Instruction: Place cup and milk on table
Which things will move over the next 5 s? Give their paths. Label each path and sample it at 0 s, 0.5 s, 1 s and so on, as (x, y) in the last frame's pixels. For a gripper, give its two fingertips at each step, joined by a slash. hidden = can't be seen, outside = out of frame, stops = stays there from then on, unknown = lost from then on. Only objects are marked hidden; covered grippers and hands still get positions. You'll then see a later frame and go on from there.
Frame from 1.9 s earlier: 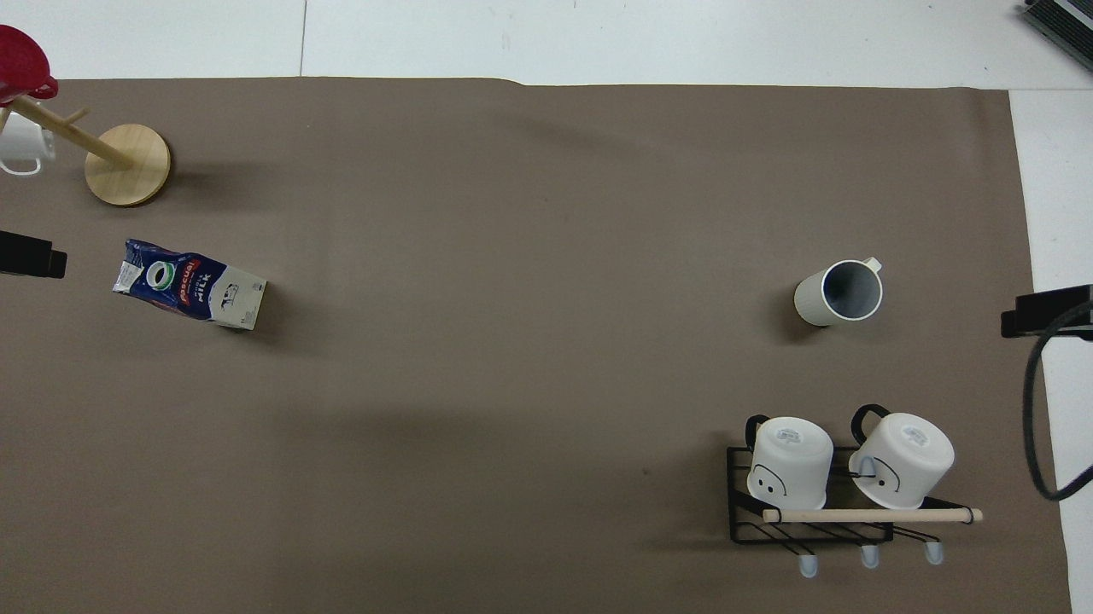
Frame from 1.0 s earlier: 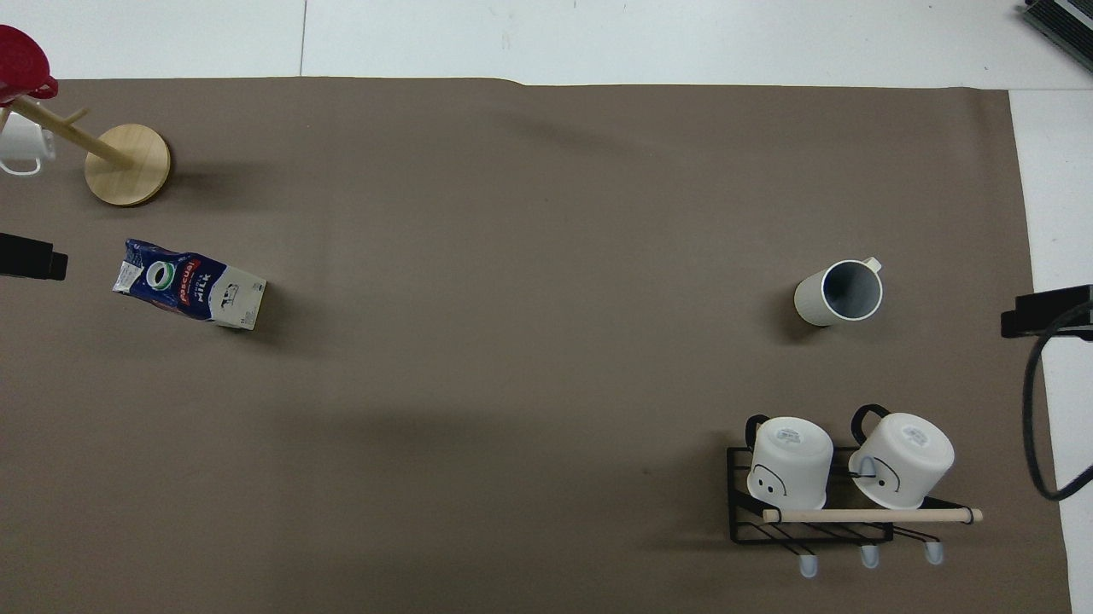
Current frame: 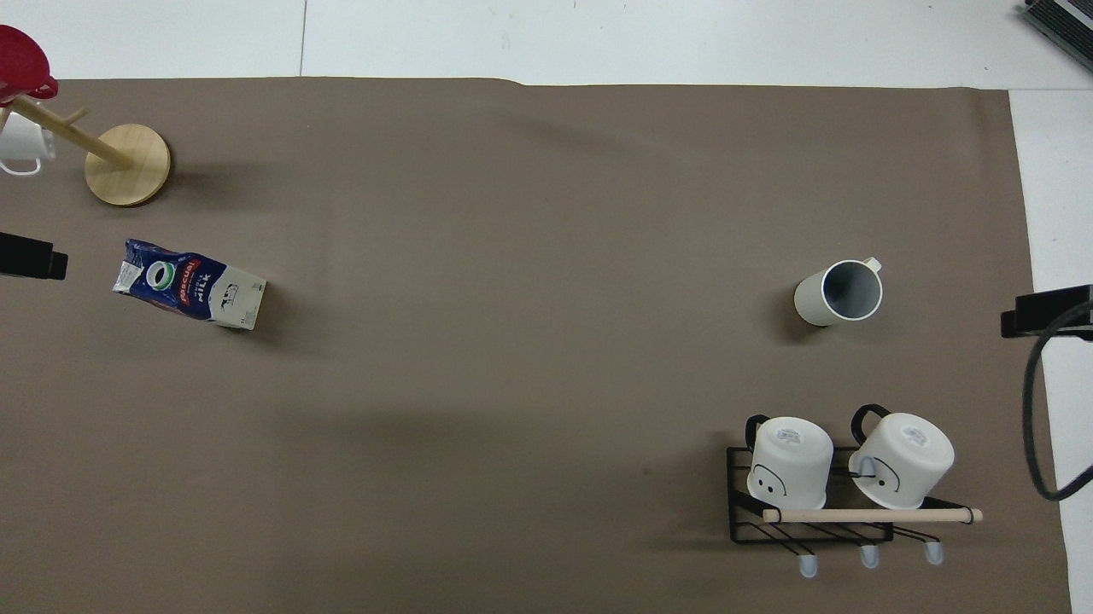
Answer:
white cup with grey interior: (839, 293) (839, 293) (839, 293) (839, 293) (839, 293) (839, 293) (839, 293) (839, 293) (839, 293) (836, 287) (814, 279)
robot's right gripper: outside/(1011, 324) outside/(1011, 324) outside/(1010, 325) (1055, 310)/(960, 301) (941, 277)/(863, 273) (884, 278)/(815, 276) (854, 289)/(791, 288) (840, 291)/(787, 292) (815, 292)/(811, 292) (800, 276)/(797, 275) (812, 265)/(809, 265)

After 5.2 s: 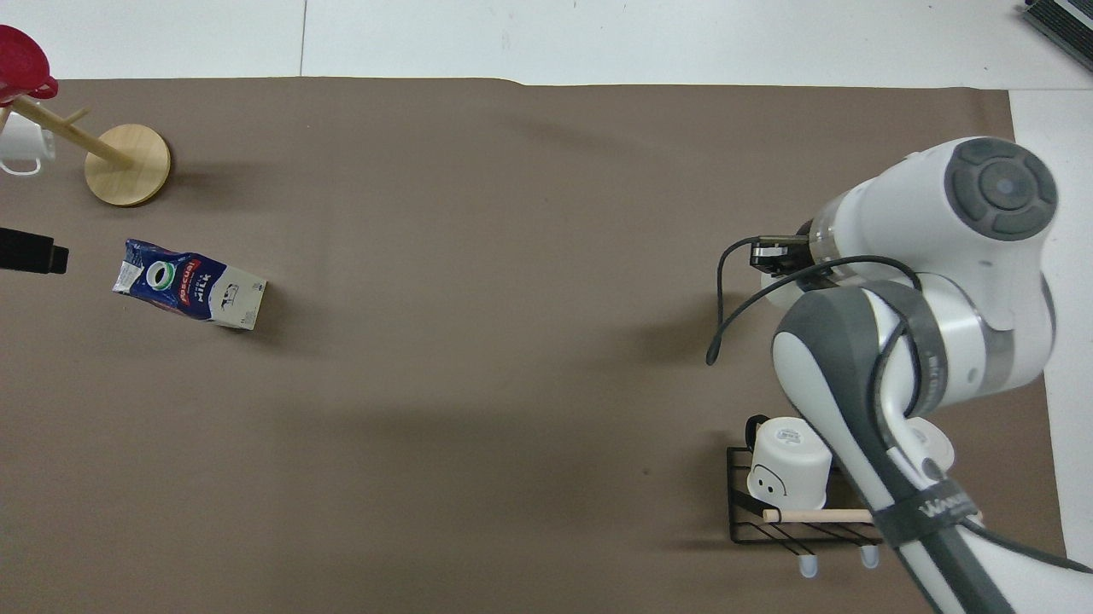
white cup with grey interior: (804, 276) (689, 287) hidden hidden hidden hidden hidden hidden (581, 292) stops
blue and white milk carton: (191, 285) (191, 285) (191, 285) (191, 285) (191, 285) (191, 285) (191, 285) (191, 285) (191, 285) (202, 269) (292, 257)
robot's left gripper: (49, 257)/outside (49, 257)/outside (49, 257)/outside (48, 257)/outside (50, 255)/outside (121, 234)/(29, 226) (166, 237)/(86, 226) (182, 255)/(107, 241) (194, 272)/(124, 258) (186, 267)/(150, 260) (282, 231)/(247, 228)
robot's right gripper: (779, 268)/(776, 268) (663, 277)/(660, 277) (578, 304)/(576, 303) (556, 282)/(554, 282) (556, 282)/(554, 281) (557, 287)/(554, 286) (556, 292)/(554, 292) (570, 298)/(530, 294) (609, 275)/(545, 266) (717, 252)/(644, 239) (842, 256)/(763, 243)

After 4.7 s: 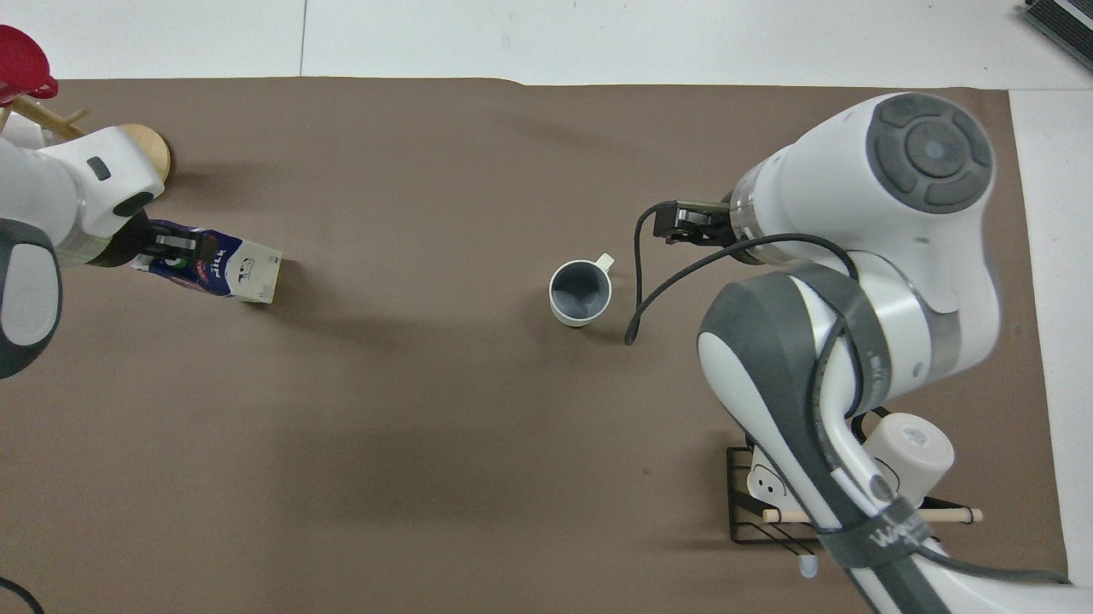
blue and white milk carton: (207, 261) (333, 255) (428, 249) (475, 249) stops
robot's left gripper: (199, 251)/(162, 246) (337, 227)/(303, 226) (441, 231)/(408, 232) (494, 238)/(462, 239) (501, 240)/(463, 242) (518, 239)/(445, 242) (512, 233)/(436, 236) (373, 233)/(280, 240) (151, 225)/(48, 221) (79, 246)/outside (83, 247)/outside
robot's right gripper: (749, 248)/(674, 235) (892, 263)/(810, 250) (1019, 274)/(930, 263) outside/(1015, 290) outside/(1019, 315) outside/(1019, 327) stops

